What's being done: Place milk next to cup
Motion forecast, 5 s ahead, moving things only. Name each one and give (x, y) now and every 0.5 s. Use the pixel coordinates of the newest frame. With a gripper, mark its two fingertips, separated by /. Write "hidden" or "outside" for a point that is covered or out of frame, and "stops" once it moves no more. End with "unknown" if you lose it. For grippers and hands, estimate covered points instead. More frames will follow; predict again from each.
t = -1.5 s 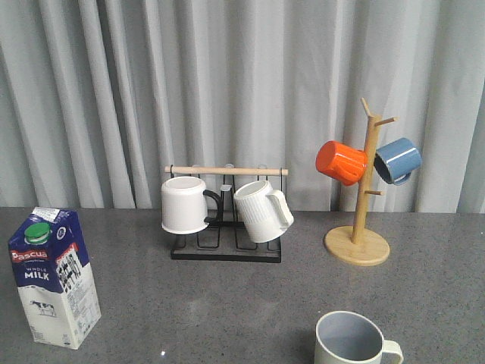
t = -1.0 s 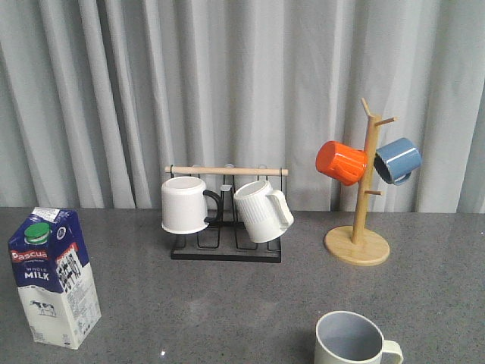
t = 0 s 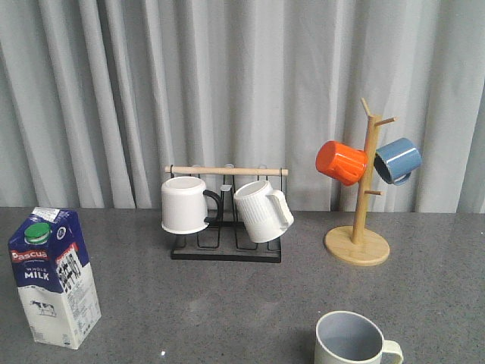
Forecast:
white HOME mug: (352, 347) (352, 347) (352, 347) (352, 347) (353, 347) (346, 344) (296, 325) (256, 313) (253, 324) (252, 329) (252, 329)
robot's right gripper: outside outside outside outside outside (373, 362)/(376, 362) (297, 283)/(299, 282) (283, 318)/(286, 317) (279, 333)/(298, 327) (309, 340)/(328, 332) outside

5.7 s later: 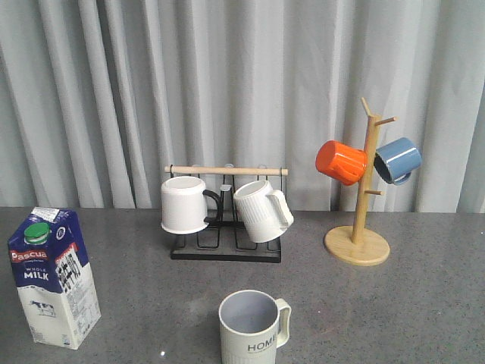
blue and white milk carton: (55, 278) (55, 278) (55, 278) (55, 279) (65, 281) (111, 285) (156, 290) (176, 296) (180, 302) (183, 304) (183, 304)
robot's left gripper: outside outside (10, 199)/(47, 201) (24, 236)/(58, 238) (32, 250)/(57, 251) (88, 218)/(109, 216) (143, 247)/(165, 250) (160, 271)/(182, 276) (162, 273)/(190, 278) (150, 244)/(184, 248) (77, 161)/(77, 161)

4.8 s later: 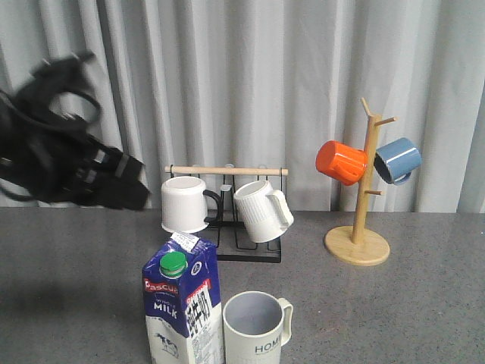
robot's left gripper: (129, 201)/(144, 203) outside outside outside outside outside stops

